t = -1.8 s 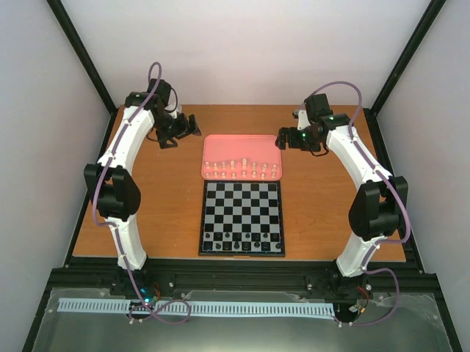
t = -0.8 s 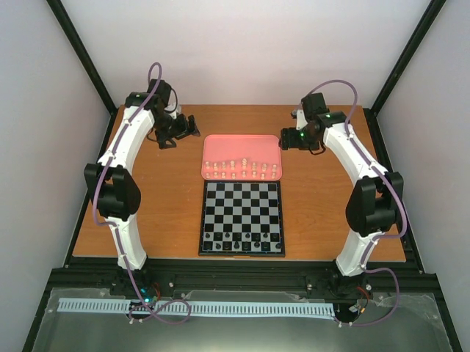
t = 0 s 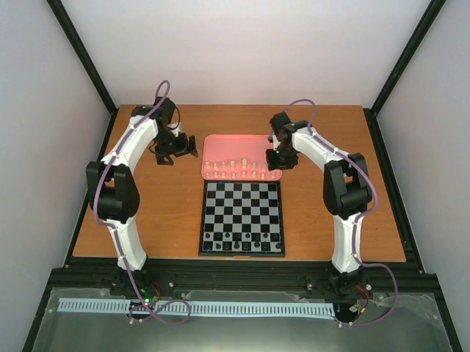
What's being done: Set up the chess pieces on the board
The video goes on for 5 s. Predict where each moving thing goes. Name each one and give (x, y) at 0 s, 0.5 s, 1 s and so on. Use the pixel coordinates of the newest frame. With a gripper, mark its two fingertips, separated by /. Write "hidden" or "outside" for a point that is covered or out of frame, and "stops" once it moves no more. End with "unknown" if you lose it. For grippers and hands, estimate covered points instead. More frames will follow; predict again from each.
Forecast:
white pawn: (273, 175) (273, 175) hidden hidden hidden hidden hidden hidden hidden (272, 193) (272, 193)
robot's right gripper: (269, 170)/(279, 169) (270, 173)/(278, 173) (270, 176)/(277, 175) (272, 177)/(275, 177) (273, 175)/(275, 175) (277, 190)/(280, 190) (272, 197)/(274, 196) (271, 194)/(274, 194) (271, 194)/(274, 194) (268, 197)/(278, 195) (269, 162)/(282, 161)

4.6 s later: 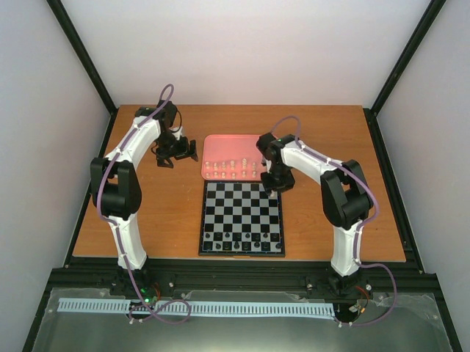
white rook: hidden hidden (274, 168) (274, 168) (274, 168) (276, 167) (272, 180) (273, 186) stops
robot's right gripper: (268, 194)/(281, 192) (269, 156)/(281, 155) (270, 164)/(280, 164) (271, 168)/(279, 167) (273, 170)/(277, 170) (275, 166)/(278, 166) (271, 181)/(274, 181) (272, 187)/(275, 187) (271, 186)/(274, 186) (271, 186)/(274, 186) (267, 188)/(278, 186)

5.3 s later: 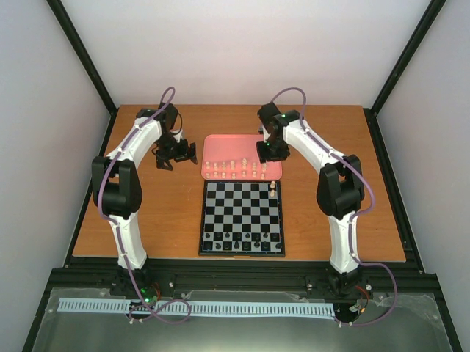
robot's right gripper: (261, 163)/(273, 161) (259, 165)/(269, 164) (259, 166)/(269, 165) (261, 176)/(272, 175) (262, 175)/(269, 175) (263, 174)/(269, 173) (262, 175)/(268, 174) (263, 175)/(267, 174) stops

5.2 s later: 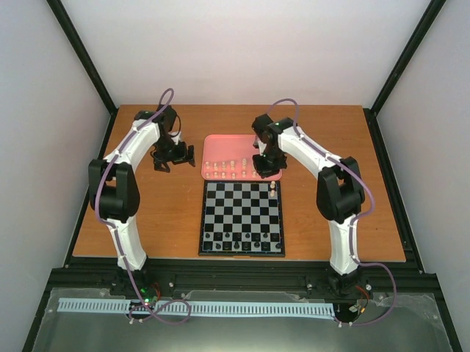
white knight: hidden hidden hidden hidden hidden (264, 167) (264, 167) (264, 170) (264, 174) (264, 179) (264, 182)
robot's right gripper: (262, 178)/(265, 177) (265, 198)/(267, 198) (263, 195)/(266, 194) (261, 195)/(267, 194) (253, 173)/(263, 171) (258, 163)/(270, 162) (260, 166)/(270, 165) (262, 169)/(267, 168) (264, 166)/(267, 166) (263, 181)/(266, 180) (262, 183)/(265, 182)

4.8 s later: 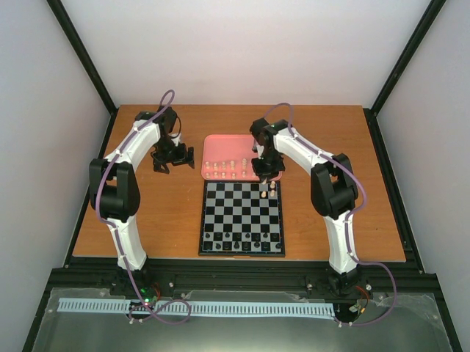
white pawn: (254, 174) hidden hidden hidden (254, 174) (254, 174) (254, 174) (254, 174) (253, 171) (253, 183) (255, 191)
robot's right gripper: (262, 181)/(265, 180) (262, 185)/(266, 184) (262, 186)/(266, 185) (258, 184)/(267, 183) (253, 168)/(262, 167) (251, 173)/(260, 172) (250, 175)/(258, 174) (252, 174)/(255, 174) (252, 171)/(254, 171) (252, 179)/(255, 178) (255, 193)/(257, 192)

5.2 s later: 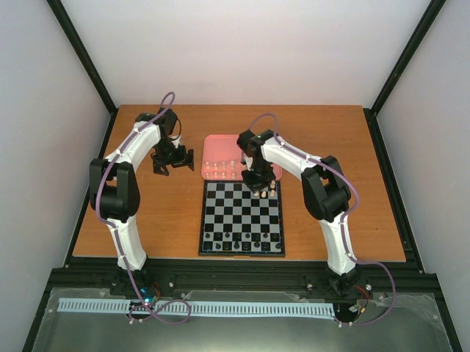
robot's right gripper: (254, 192)/(256, 191) (253, 191)/(255, 190) (253, 191)/(255, 190) (252, 192)/(255, 191) (252, 192)/(255, 191) (252, 192)/(255, 192) (252, 194)/(256, 193) (250, 195)/(258, 192) (243, 179)/(254, 176) (241, 174)/(252, 172) (238, 167)/(248, 166)

